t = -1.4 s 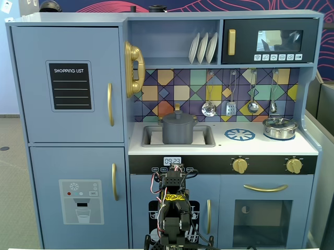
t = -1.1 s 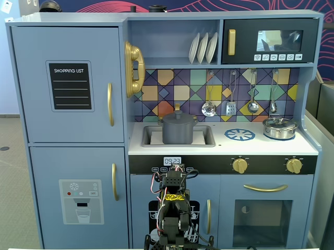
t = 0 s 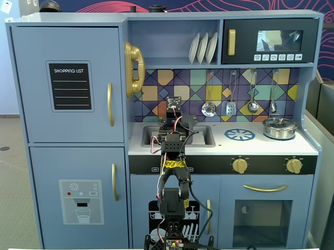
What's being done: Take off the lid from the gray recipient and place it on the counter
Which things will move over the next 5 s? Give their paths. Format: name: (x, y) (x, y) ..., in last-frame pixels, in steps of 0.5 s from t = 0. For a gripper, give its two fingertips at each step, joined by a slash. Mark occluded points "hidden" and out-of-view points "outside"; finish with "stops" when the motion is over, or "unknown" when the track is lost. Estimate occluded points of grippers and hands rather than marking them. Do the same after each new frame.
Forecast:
gray pot lid: (178, 117) (178, 117) (178, 117) (178, 117) (178, 117) (181, 111) (220, 118) (231, 139) (235, 141) stops
black robot gripper: (170, 119)/(178, 119) (169, 115)/(181, 115) (172, 114)/(183, 114) (174, 113)/(183, 113) (175, 113)/(181, 113) (177, 106)/(183, 106) (216, 113)/(221, 115) (228, 134)/(233, 135) (231, 136)/(237, 137) (230, 135)/(239, 138) (229, 135)/(241, 139)

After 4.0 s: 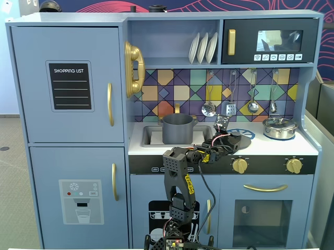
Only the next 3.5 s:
black robot gripper: (231, 136)/(237, 137) (230, 135)/(239, 138) (229, 135)/(241, 139) (215, 143)/(227, 147) (194, 157)/(202, 159) (177, 171)/(182, 172) (173, 177)/(178, 177) (173, 177)/(177, 177)

